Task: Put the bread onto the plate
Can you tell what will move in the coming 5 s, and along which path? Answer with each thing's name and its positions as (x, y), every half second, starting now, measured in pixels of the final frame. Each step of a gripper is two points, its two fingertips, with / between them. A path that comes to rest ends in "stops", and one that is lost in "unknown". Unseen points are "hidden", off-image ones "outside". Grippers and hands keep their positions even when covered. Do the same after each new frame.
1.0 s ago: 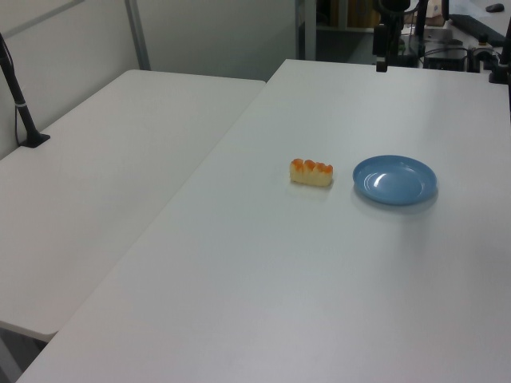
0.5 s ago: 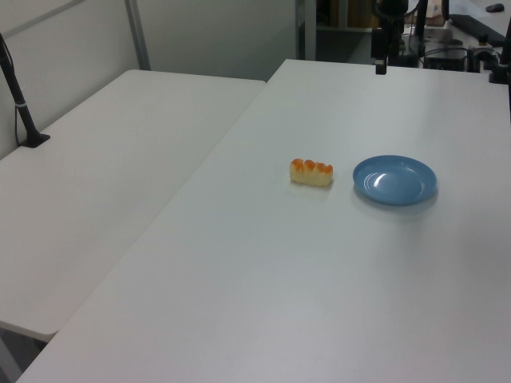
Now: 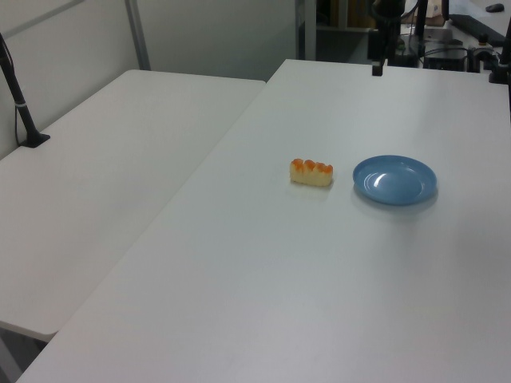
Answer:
bread with orange top: (311, 173) (311, 173) (311, 173) (311, 173) (311, 174) (306, 168) (340, 147) (386, 158) (389, 169) stops
gripper: (389, 60)/(377, 76) (354, 94)/(342, 110) (331, 131)/(319, 148) (321, 152)/(309, 169) (313, 167)/(301, 183) (305, 167)/(301, 172) (342, 146)/(339, 152) (385, 157)/(383, 164) (388, 169)/(386, 178) (389, 151)/(383, 171) (379, 104)/(372, 124)

